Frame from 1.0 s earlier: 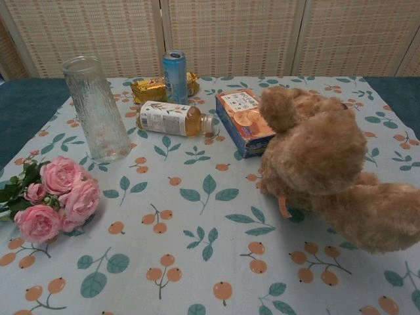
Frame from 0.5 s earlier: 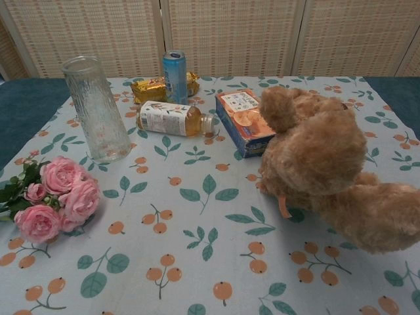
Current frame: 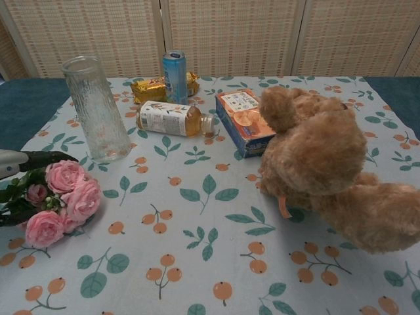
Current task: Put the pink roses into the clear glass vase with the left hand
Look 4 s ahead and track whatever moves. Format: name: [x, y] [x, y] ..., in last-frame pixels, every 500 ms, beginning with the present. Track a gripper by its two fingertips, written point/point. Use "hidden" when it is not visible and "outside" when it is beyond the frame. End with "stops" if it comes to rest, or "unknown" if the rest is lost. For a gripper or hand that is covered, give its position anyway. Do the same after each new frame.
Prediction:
pink rose bouquet: [50, 199] [43, 215] [47, 207] hidden [25, 21] [87, 23] [82, 25] [77, 20] [73, 41]
left gripper: [78, 161]/[47, 209] [71, 184]/[56, 205] [71, 177]/[58, 202] outside outside outside outside outside [76, 37]/[67, 24]

